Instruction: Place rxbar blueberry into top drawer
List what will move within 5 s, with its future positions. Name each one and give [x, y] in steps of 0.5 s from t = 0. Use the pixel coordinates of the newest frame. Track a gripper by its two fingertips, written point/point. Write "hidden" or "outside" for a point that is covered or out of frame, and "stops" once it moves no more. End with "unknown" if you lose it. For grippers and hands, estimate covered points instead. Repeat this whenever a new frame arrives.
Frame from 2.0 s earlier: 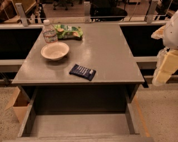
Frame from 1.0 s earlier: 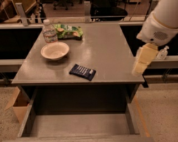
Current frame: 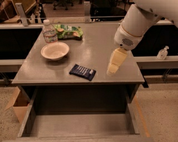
dark blue snack bar: [83, 72] [83, 72] [83, 72] [83, 72] [83, 72] [83, 72] [83, 72] [83, 71] [84, 71] [81, 67] [80, 65]
robot gripper with yellow fingers: [110, 74]/[117, 44] [100, 76]/[106, 49] [90, 78]/[95, 53] [85, 79]/[90, 55] [82, 80]/[87, 58] [81, 81]/[86, 60] [80, 79]/[85, 61] [81, 77]/[85, 65] [82, 75]/[85, 66] [80, 72]/[82, 63] [79, 71]/[82, 60]

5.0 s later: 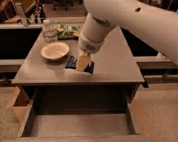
dark blue snack bar: [80, 65] [80, 68] [78, 75] [76, 94] [75, 102] [76, 105] [78, 110] [78, 112] [78, 115] stops
robot gripper with yellow fingers: [79, 71]/[82, 60] [79, 74]/[82, 63] [78, 83]/[80, 70] [76, 103]/[78, 89] [76, 110]/[77, 96] [77, 112]/[77, 99] [79, 116]/[80, 104] [79, 119]/[79, 107] [78, 121]/[79, 110] stops

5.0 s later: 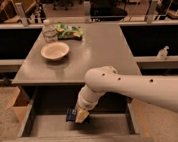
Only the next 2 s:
dark blue snack bar: [78, 116] [78, 114] [78, 121] stops
robot gripper with yellow fingers: [78, 122]/[79, 111] [79, 121]/[79, 104] [80, 128]/[79, 96] [83, 127]/[81, 92] [89, 125]/[87, 89]

